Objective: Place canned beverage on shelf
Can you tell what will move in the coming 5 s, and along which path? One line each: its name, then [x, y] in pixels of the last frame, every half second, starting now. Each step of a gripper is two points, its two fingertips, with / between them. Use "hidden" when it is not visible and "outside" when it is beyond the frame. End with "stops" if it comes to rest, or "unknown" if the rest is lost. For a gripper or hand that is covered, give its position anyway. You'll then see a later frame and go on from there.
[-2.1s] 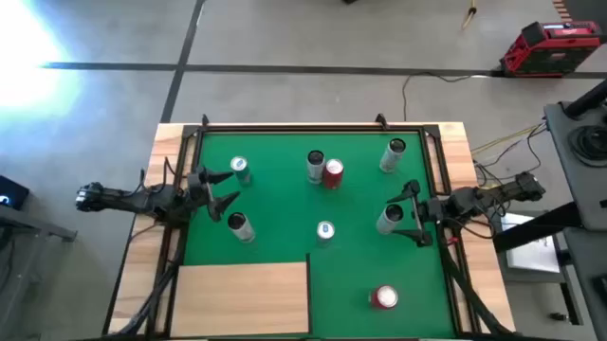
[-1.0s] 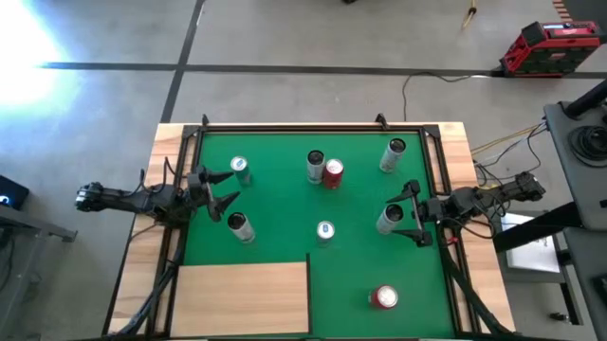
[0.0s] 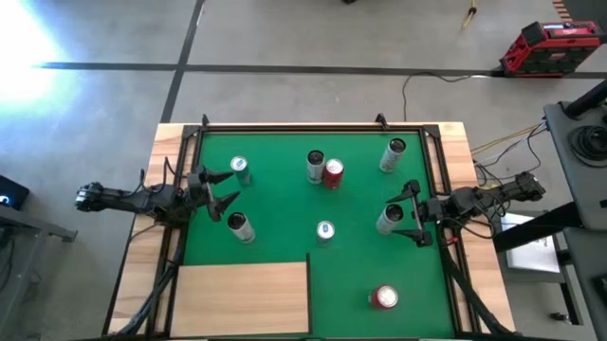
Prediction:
robot's right gripper: [394, 231]/[388, 203] [394, 231]/[388, 203] [394, 231]/[388, 203] [395, 230]/[388, 203] [414, 216]/[402, 189] [392, 174]/[400, 159] [395, 159]/[413, 150] [370, 165]/[389, 154] [342, 175]/[362, 164] [314, 189]/[334, 174] [318, 214]/[338, 203]

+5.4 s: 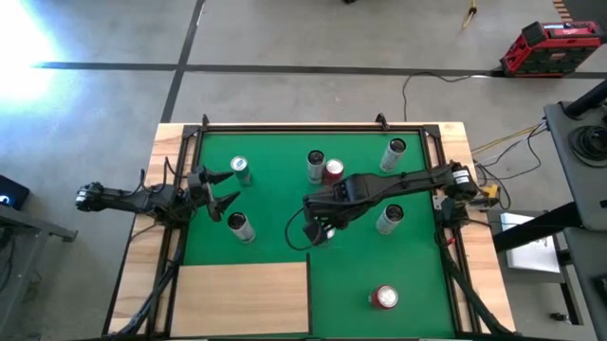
slim green can: [325, 233] [325, 233] [325, 233] [325, 233] hidden hidden [304, 235] [285, 235] [276, 230] [274, 224] [273, 224]
robot's right gripper: [320, 233]/[340, 220] [320, 242]/[338, 224] [322, 247]/[332, 223] [321, 240]/[331, 216] [322, 235]/[328, 221] [317, 235]/[322, 220] [303, 233]/[306, 217] [293, 231]/[294, 215] [281, 228]/[280, 211] [279, 222]/[280, 205] [279, 222]/[278, 205]

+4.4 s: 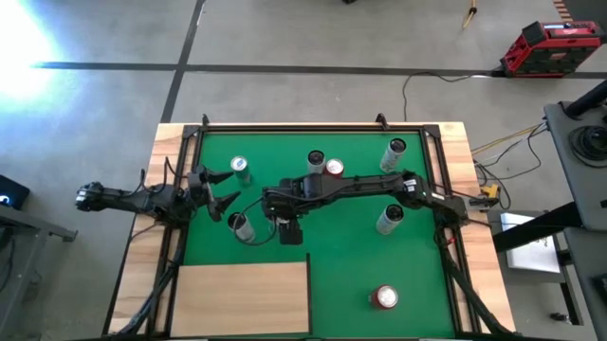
robot's right gripper: [280, 223]/[280, 206] [279, 221]/[279, 204] [277, 222]/[277, 205] [273, 223]/[275, 199] [279, 215]/[288, 191] [313, 176]/[334, 163] [317, 158]/[338, 148] [306, 162]/[326, 152] [304, 159]/[324, 149] [309, 157]/[324, 151] [305, 160]/[318, 153]

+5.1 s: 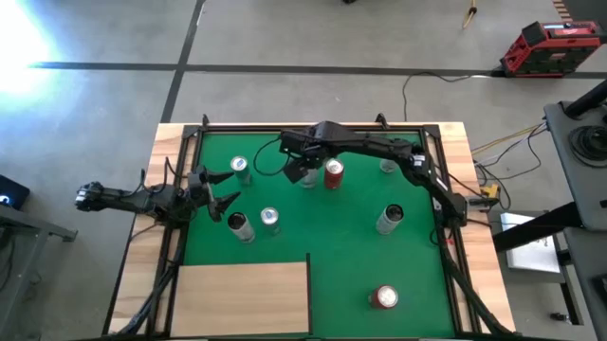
silver can with black top: [308, 171] [297, 182] [291, 191] stops
robot's right gripper: [301, 163]/[314, 155] [295, 176]/[303, 162] [290, 190]/[291, 173] [292, 193]/[289, 175] [289, 194]/[287, 176] [287, 191]/[288, 165] [309, 185]/[317, 162] [325, 162]/[339, 144] [328, 161]/[348, 148] [326, 169]/[346, 158] [328, 164]/[348, 153]

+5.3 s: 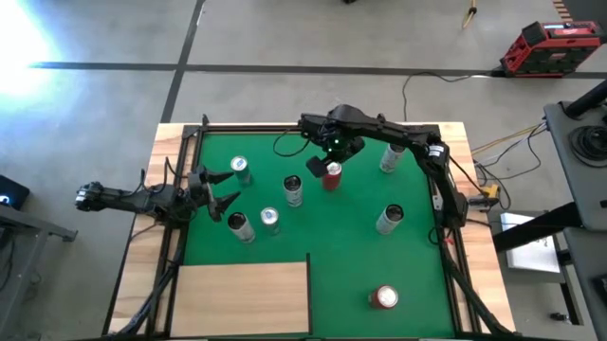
red soda can: [332, 176] [332, 176] [331, 178] [328, 185] [320, 200] [308, 215] hidden hidden hidden hidden hidden
robot's right gripper: [323, 169]/[342, 157] [320, 177]/[339, 165] [318, 175]/[333, 165] [316, 184]/[330, 175] [311, 204]/[325, 193] [297, 223]/[309, 209] [296, 230]/[306, 214] stops

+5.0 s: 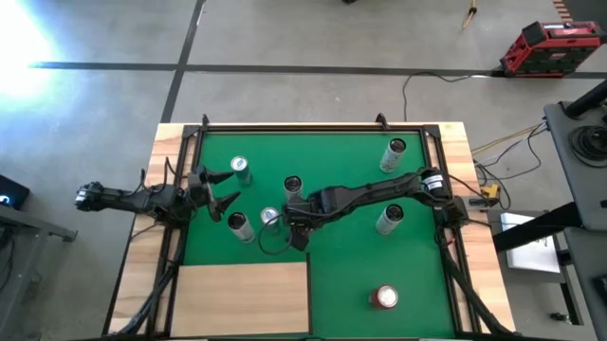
robot's right gripper: [292, 229]/[303, 213] [292, 229]/[304, 211] [304, 224]/[317, 204] [330, 202]/[342, 185] [362, 171]/[372, 167] [390, 155]/[401, 156] [388, 148]/[410, 152] [384, 147]/[409, 152] [381, 148]/[405, 152] [380, 146]/[399, 150] [373, 147]/[386, 150]

